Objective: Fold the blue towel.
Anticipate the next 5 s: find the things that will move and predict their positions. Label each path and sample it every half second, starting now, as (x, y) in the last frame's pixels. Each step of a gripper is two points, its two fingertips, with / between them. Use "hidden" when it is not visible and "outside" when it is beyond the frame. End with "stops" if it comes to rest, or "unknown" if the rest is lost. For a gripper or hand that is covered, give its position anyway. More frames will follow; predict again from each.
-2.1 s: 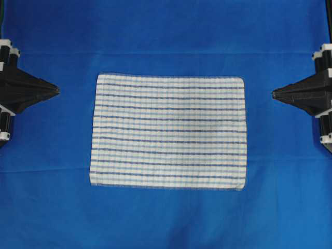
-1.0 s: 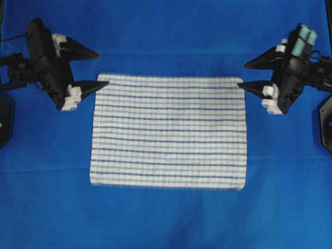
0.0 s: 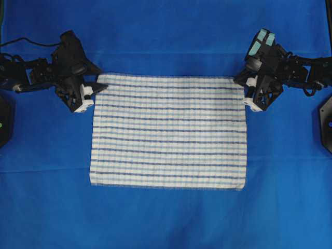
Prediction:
blue and white striped towel: (169, 132) (169, 132) (169, 130) (169, 135) (168, 147) (167, 160) (167, 160) (167, 161) (167, 161) (167, 161) (167, 156)
robot's left gripper: (102, 72)/(107, 87) (105, 79)/(106, 82) (102, 71)/(103, 75) (103, 96)/(104, 99) (97, 145)/(97, 148) (92, 173)/(91, 177) (98, 161)/(94, 179) (103, 132)/(101, 158) (103, 124)/(102, 150) (102, 126)/(103, 150) (101, 136)/(101, 138)
robot's right gripper: (235, 86)/(239, 76) (235, 84)/(238, 77) (236, 76)/(240, 68) (240, 90)/(243, 83) (242, 138)/(243, 129) (241, 171)/(240, 162) (237, 175)/(237, 166) (232, 161)/(236, 132) (232, 150)/(238, 123) (232, 149)/(238, 125) (234, 141)/(236, 132)

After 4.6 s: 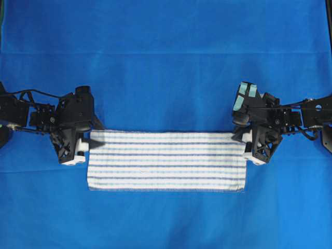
blue and white striped towel: (167, 161) (167, 154) (168, 148) (175, 121) (182, 95) (208, 94) (212, 97) (198, 99) (183, 96) (176, 96) (171, 96)
robot's left gripper: (102, 128)/(103, 147) (100, 136)/(100, 138) (95, 132)/(95, 135) (118, 139)/(118, 142) (167, 157)/(167, 160) (208, 165)/(208, 168) (225, 167)/(224, 170) (182, 163)/(182, 166) (170, 160)/(170, 163) (152, 143)/(152, 174) (125, 102)/(128, 131)
robot's right gripper: (233, 146)/(237, 128) (233, 141)/(235, 132) (240, 132)/(242, 123) (229, 89)/(232, 80) (207, 29)/(212, 19) (210, 16)/(216, 7) (219, 23)/(225, 14) (185, 22)/(189, 13) (174, 19)/(178, 10) (171, 24)/outside (205, 36)/(218, 8)

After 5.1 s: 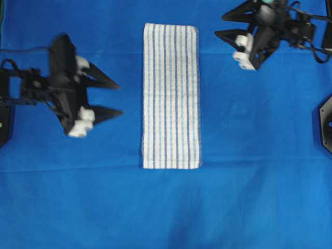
blue and white striped towel: (171, 96) (171, 96) (171, 96) (171, 97) (172, 97) (172, 96) (172, 95) (172, 104) (172, 121) (172, 129) (172, 130)
robot's left gripper: (119, 87)/(123, 116) (110, 57)/(118, 83) (127, 23)/(141, 46) (142, 18)/(158, 40) (151, 22)/(159, 33) (155, 30)/(156, 32) (152, 23)/(153, 25) (155, 50)/(156, 52) (158, 112)/(159, 115) (154, 147)/(154, 150) (151, 148)/(151, 152)
robot's right gripper: (213, 41)/(226, 13) (218, 48)/(230, 21) (197, 33)/(213, 9) (190, 39)/(206, 16) (190, 35)/(200, 22) (192, 33)/(197, 25) (189, 25)/(195, 16) (193, 45)/(198, 35) (199, 109)/(202, 98) (203, 142)/(203, 131) (200, 146)/(200, 134)

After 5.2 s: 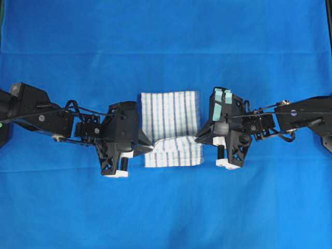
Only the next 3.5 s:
robot's left gripper: (152, 147)/(151, 152) (149, 131)/(146, 161) (113, 109)/(108, 144) (59, 92)/(54, 127) (48, 96)/(42, 130) stops
robot's right gripper: (200, 146)/(200, 133) (196, 152)/(198, 122) (232, 129)/(233, 93) (279, 119)/(279, 83) (281, 130)/(279, 96) stops

